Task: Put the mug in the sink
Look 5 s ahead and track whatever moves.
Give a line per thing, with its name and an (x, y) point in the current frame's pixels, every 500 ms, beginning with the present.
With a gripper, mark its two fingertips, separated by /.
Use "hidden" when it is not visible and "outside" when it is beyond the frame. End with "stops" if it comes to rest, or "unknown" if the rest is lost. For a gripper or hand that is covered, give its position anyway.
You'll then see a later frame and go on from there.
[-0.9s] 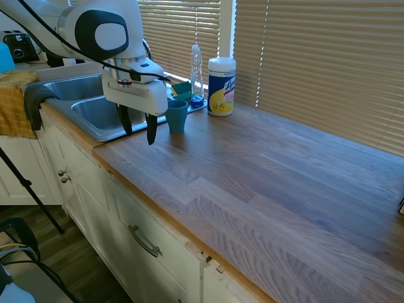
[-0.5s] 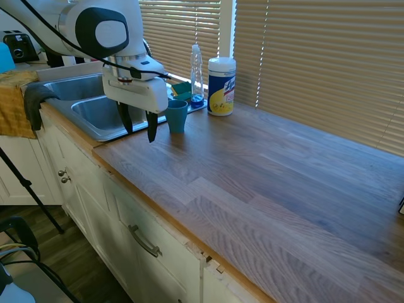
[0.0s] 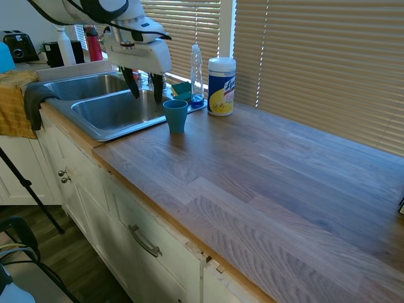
teal mug: (176, 117) (176, 117) (176, 117) (176, 117) (176, 117) (175, 117) (168, 103) (154, 91) (142, 103) (147, 118) (151, 123)
gripper: (160, 103)/(140, 98) (172, 94)/(154, 89) (175, 110)/(158, 105) (176, 120)/(159, 115) (175, 121)/(164, 117) (171, 120)/(168, 119) (170, 112)/(169, 112) (146, 85)/(146, 85) (138, 105)/(138, 104) (142, 122)/(142, 122) (148, 127)/(148, 127)

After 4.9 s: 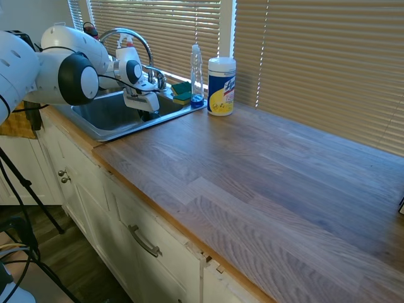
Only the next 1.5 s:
gripper: (148, 126)/(148, 126) (148, 133)/(148, 133) (146, 136)/(145, 136) (147, 133)/(144, 132)

